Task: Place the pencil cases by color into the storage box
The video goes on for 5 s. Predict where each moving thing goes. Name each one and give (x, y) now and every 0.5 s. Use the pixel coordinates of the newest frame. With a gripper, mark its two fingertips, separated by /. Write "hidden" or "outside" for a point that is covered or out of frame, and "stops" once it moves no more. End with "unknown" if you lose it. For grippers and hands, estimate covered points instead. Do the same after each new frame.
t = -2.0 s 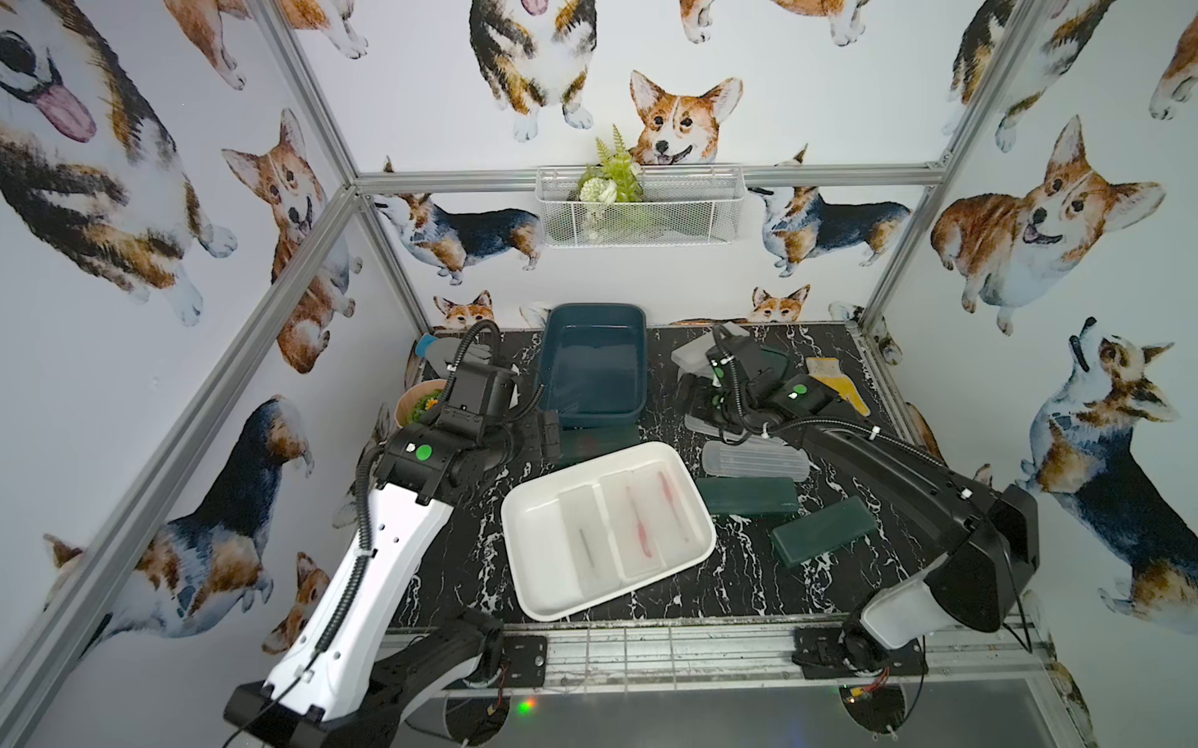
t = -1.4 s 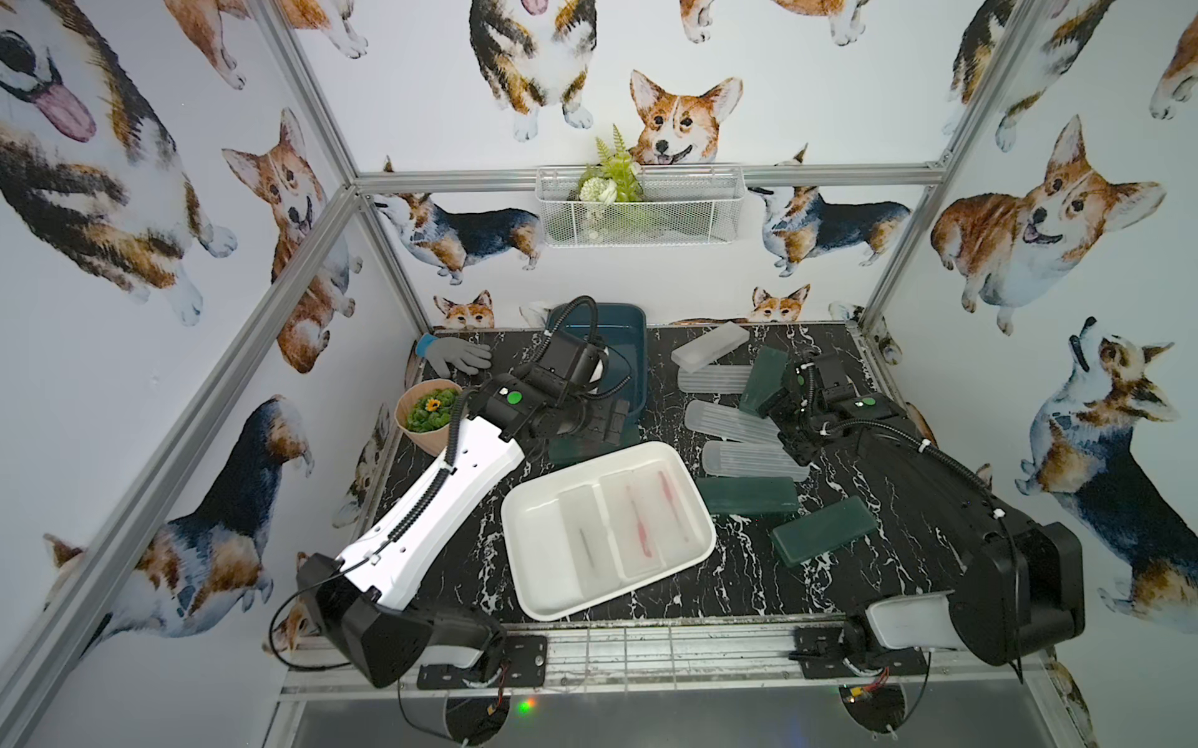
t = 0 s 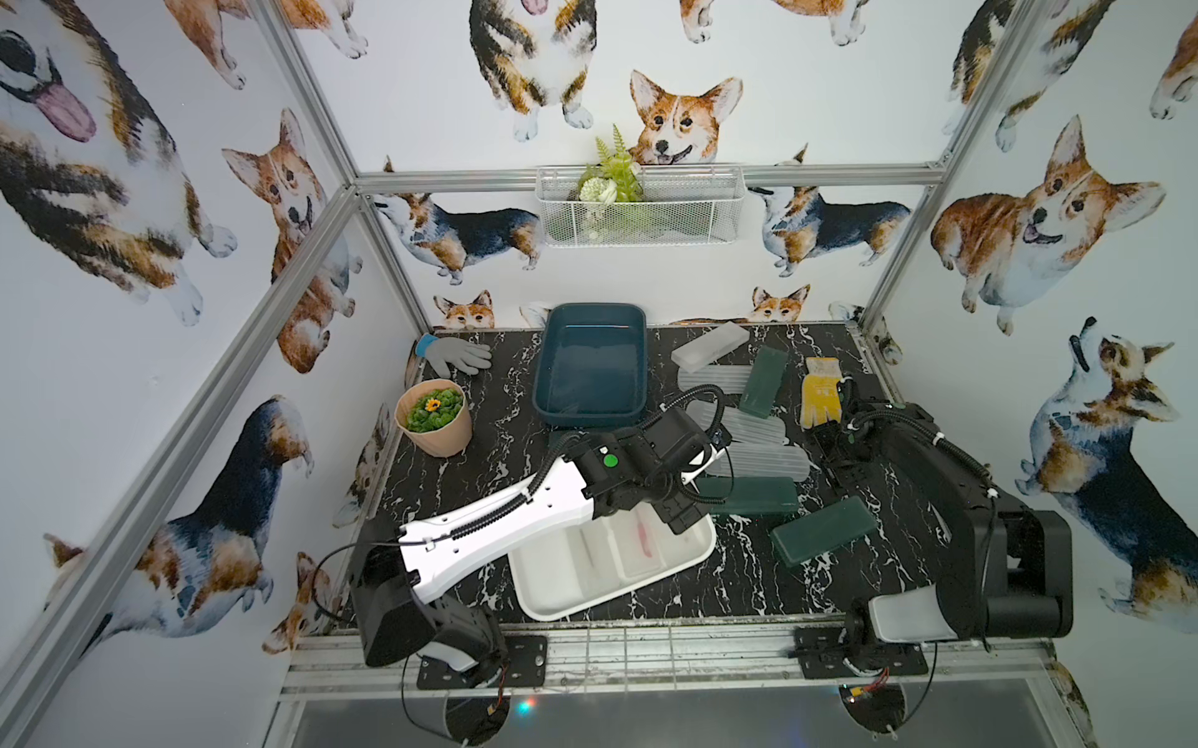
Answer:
robot's right gripper: (807, 447)/(826, 485) (802, 453)/(820, 489) (797, 445)/(814, 482) (791, 446)/(805, 483) (787, 443)/(801, 480) (791, 443)/(805, 481) (791, 442)/(804, 481) (791, 435)/(804, 474) (789, 440)/(802, 479) (789, 449)/(801, 482) (800, 428)/(811, 459)

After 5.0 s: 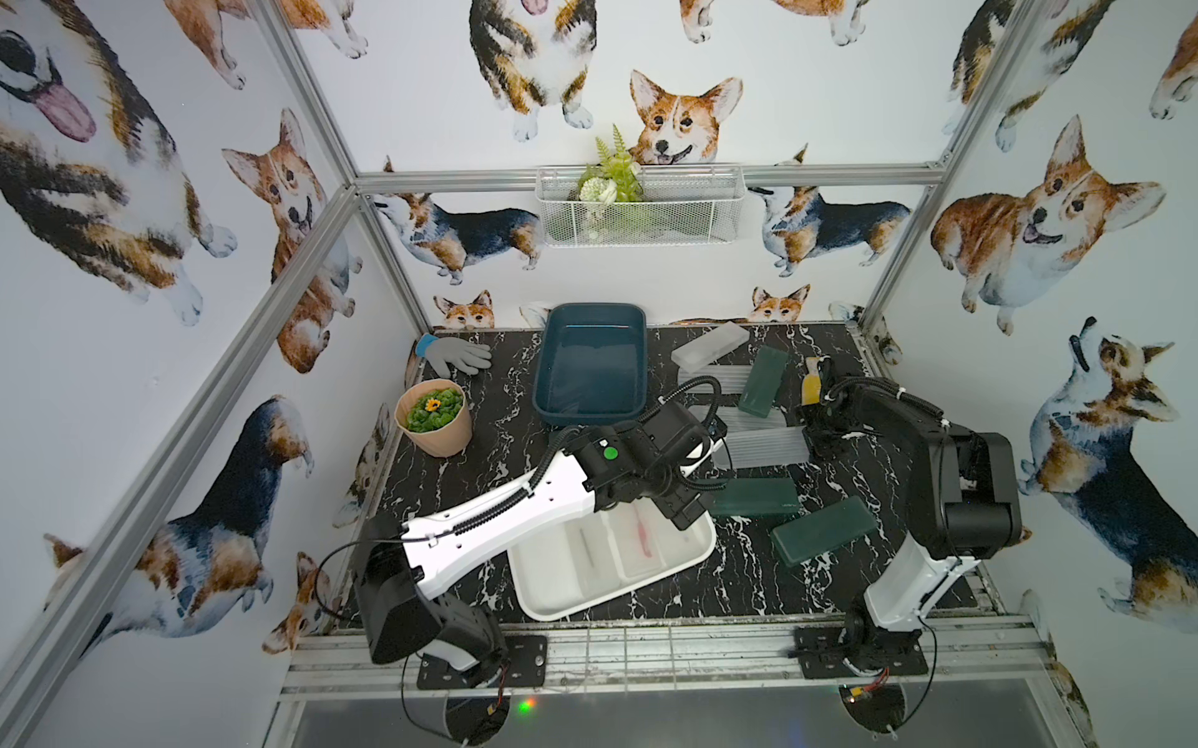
clear ribbed pencil case: (758, 449) (768, 452) (775, 454) (773, 454) (773, 453) (773, 451) (773, 452) (773, 454) (778, 435) (787, 399) (767, 384)
robot's left gripper: (668, 460)/(703, 503) (664, 462)/(701, 503) (664, 462)/(701, 502) (666, 462)/(702, 503) (664, 462)/(701, 502) (662, 461)/(699, 501) (661, 463)/(697, 503) (662, 450)/(698, 490) (660, 443)/(698, 482) (627, 429)/(671, 459) (566, 430)/(615, 444)
robot's right gripper: (800, 428)/(811, 459) (813, 428)/(825, 458) (804, 424)/(821, 459) (796, 424)/(815, 463) (794, 431)/(811, 471) (794, 422)/(811, 462) (790, 425)/(808, 463) (792, 433)/(807, 464) (797, 419)/(810, 446) (815, 370)/(830, 398) (800, 344)/(819, 372)

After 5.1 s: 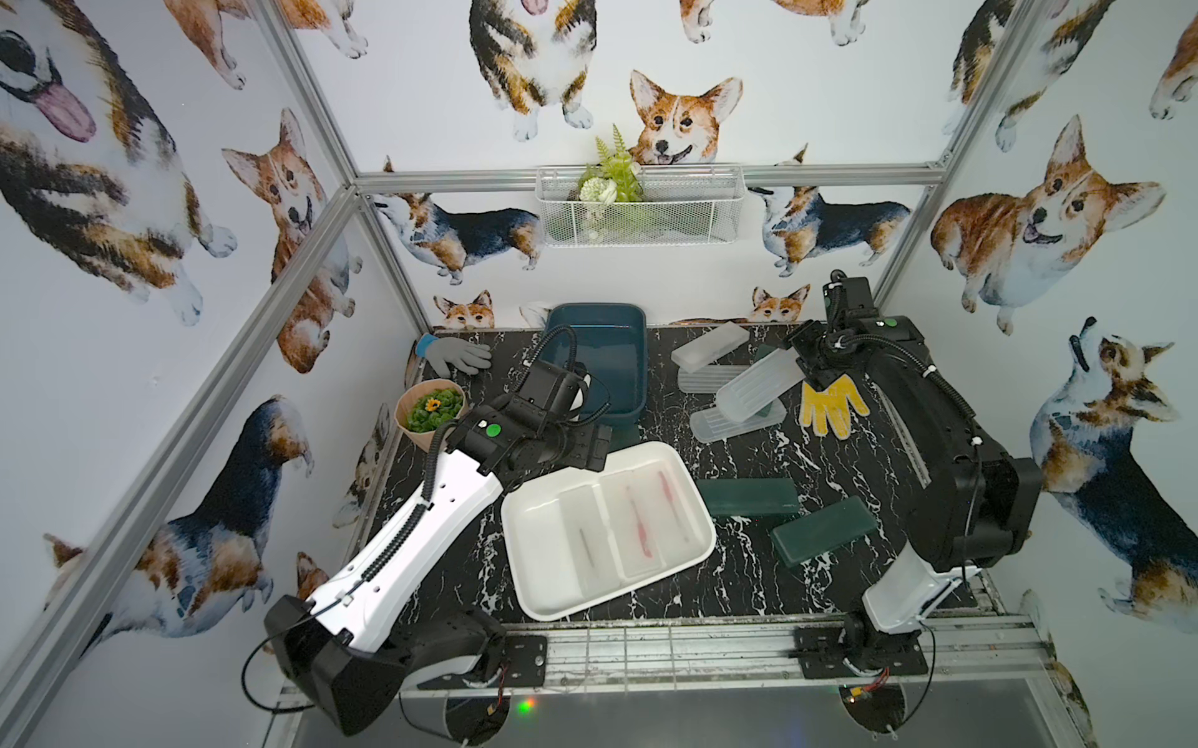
clear ribbed pencil case: (758, 385) (674, 420) (618, 472) (582, 515) (565, 544) (553, 555) (552, 565) (552, 565) (552, 558) (549, 533) (559, 521)
white storage box: (606, 529) (606, 529) (606, 529) (606, 529) (606, 529) (606, 529) (606, 533) (606, 534) (606, 531) (608, 512) (619, 502)
robot's left gripper: (557, 432)/(607, 444) (521, 444)/(574, 447) (477, 478)/(531, 467) (459, 506)/(511, 486) (459, 508)/(505, 478) (451, 506)/(496, 475) (447, 506)/(492, 473) (446, 498)/(491, 466) (446, 492)/(490, 460) (446, 485)/(490, 453) (456, 474)/(502, 447)
robot's right gripper: (785, 345)/(804, 372) (692, 368)/(715, 389) (618, 419)/(646, 433) (568, 460)/(599, 466) (543, 497)/(575, 494) (529, 512)/(562, 508) (525, 525)/(557, 518) (517, 528)/(553, 519) (534, 495)/(576, 488) (590, 454)/(631, 452) (639, 441)/(680, 443)

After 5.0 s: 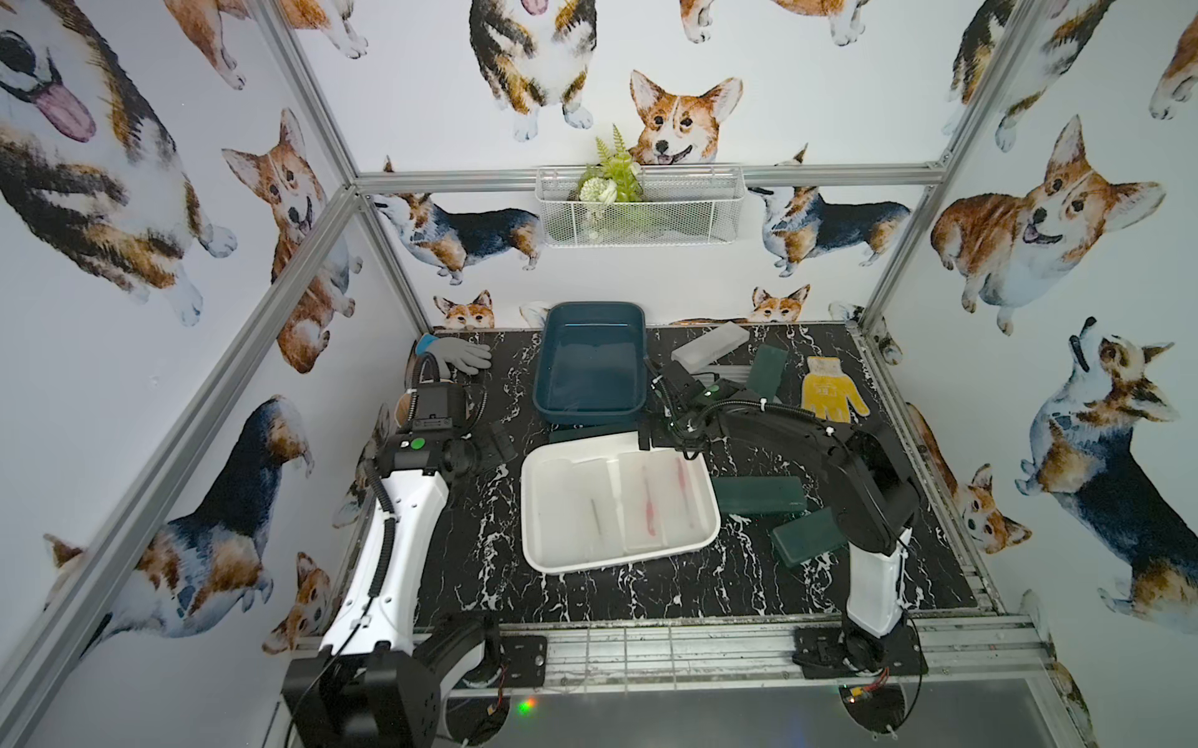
dark green pencil case: (764, 381) (764, 381) (764, 381) (764, 381) (764, 381) (764, 381) (764, 381) (762, 379) (757, 375) (755, 365) (754, 359)
robot's left gripper: (459, 472)/(506, 446) (513, 463)/(565, 455) (591, 414)/(640, 431) (700, 377)/(735, 407) (710, 396)/(736, 430) (714, 397)/(735, 432) (708, 404)/(730, 436) (715, 411)/(731, 433) (708, 405)/(725, 429) (724, 417)/(740, 443) (733, 404)/(750, 431)
robot's right gripper: (641, 440)/(682, 442) (651, 412)/(692, 419) (741, 386)/(779, 413) (790, 402)/(826, 435) (782, 419)/(822, 447) (792, 417)/(829, 446) (789, 421)/(826, 450) (784, 423)/(820, 450) (785, 417)/(820, 444) (793, 413)/(828, 441) (805, 403)/(842, 431)

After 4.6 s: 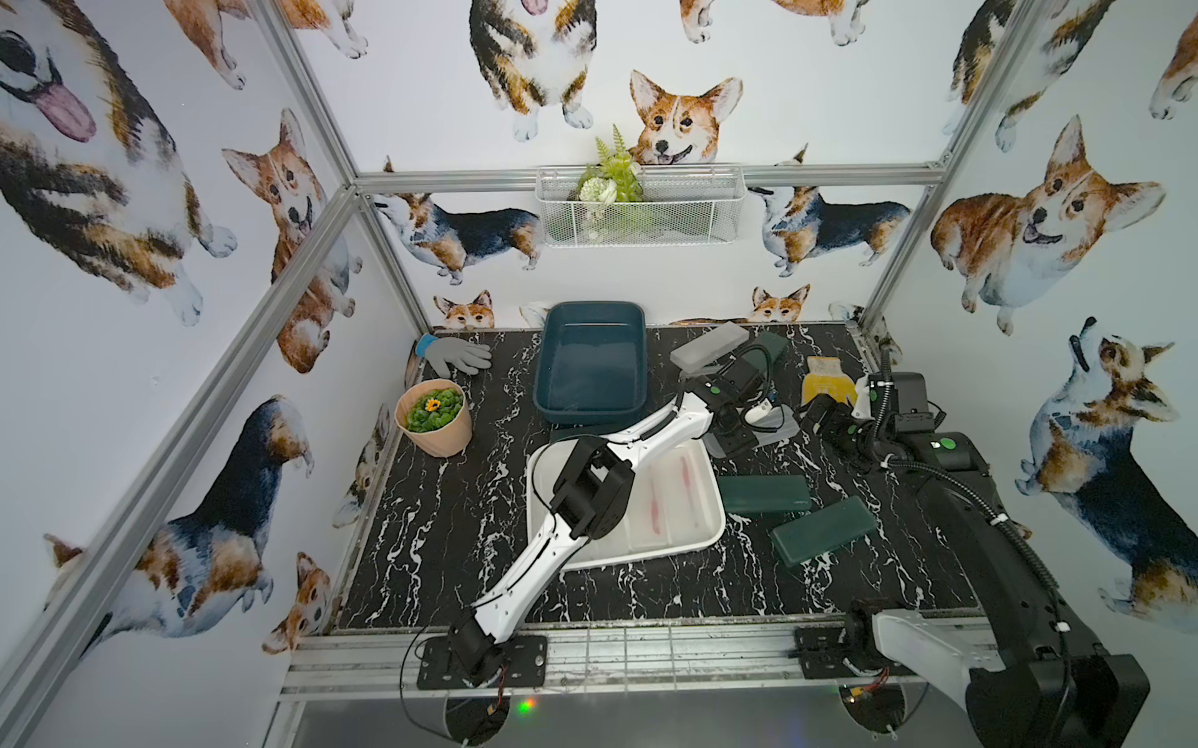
clear ribbed pencil case: (751, 432) (750, 407) (715, 375) (663, 360) (626, 362) (585, 403) (568, 446) (558, 489) (560, 499) stops
robot's left gripper: (730, 421)/(745, 448) (732, 399)/(749, 425) (694, 368)/(715, 393) (647, 352)/(673, 370) (610, 363)/(642, 373) (565, 424)/(602, 426) (544, 481)/(582, 478) (543, 511)/(580, 506) (548, 516)/(584, 510) stops
robot's right gripper: (796, 412)/(831, 440) (807, 399)/(843, 428) (800, 390)/(837, 417) (784, 384)/(819, 408) (741, 372)/(775, 391) (695, 380)/(730, 390) (658, 416)/(690, 408) (652, 422)/(683, 408) (653, 422)/(683, 407) (655, 426)/(686, 411) (665, 423)/(695, 411)

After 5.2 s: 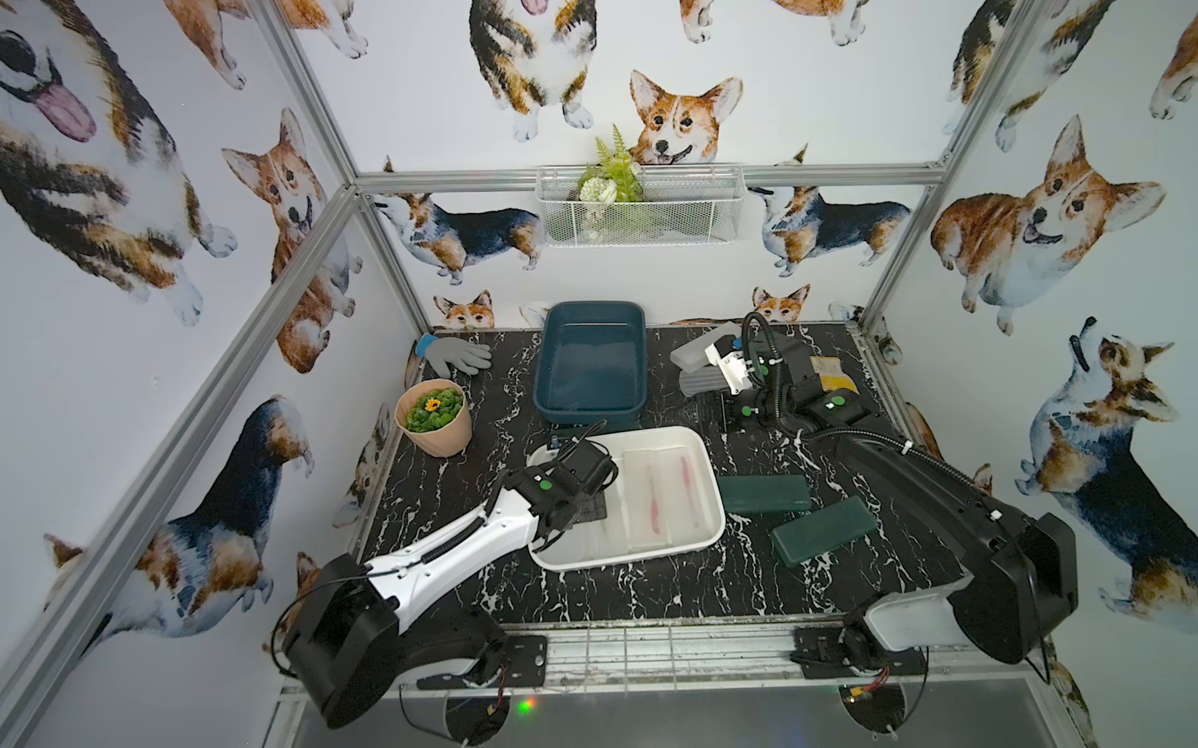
robot's left gripper: (544, 508)/(591, 500) (567, 417)/(616, 424) (593, 402)/(639, 420) (647, 361)/(683, 385) (679, 352)/(713, 369) (667, 344)/(700, 358) (672, 342)/(704, 351) (671, 343)/(703, 345) (666, 339)/(699, 336) (650, 325)/(686, 323) (611, 348)/(654, 352)
robot's right gripper: (674, 412)/(706, 404) (707, 364)/(744, 373) (719, 337)/(752, 360) (727, 350)/(757, 378) (739, 348)/(768, 374) (738, 348)/(769, 370) (733, 341)/(764, 362) (733, 341)/(764, 361) (733, 341)/(765, 361) (714, 329)/(746, 346) (688, 335)/(723, 337)

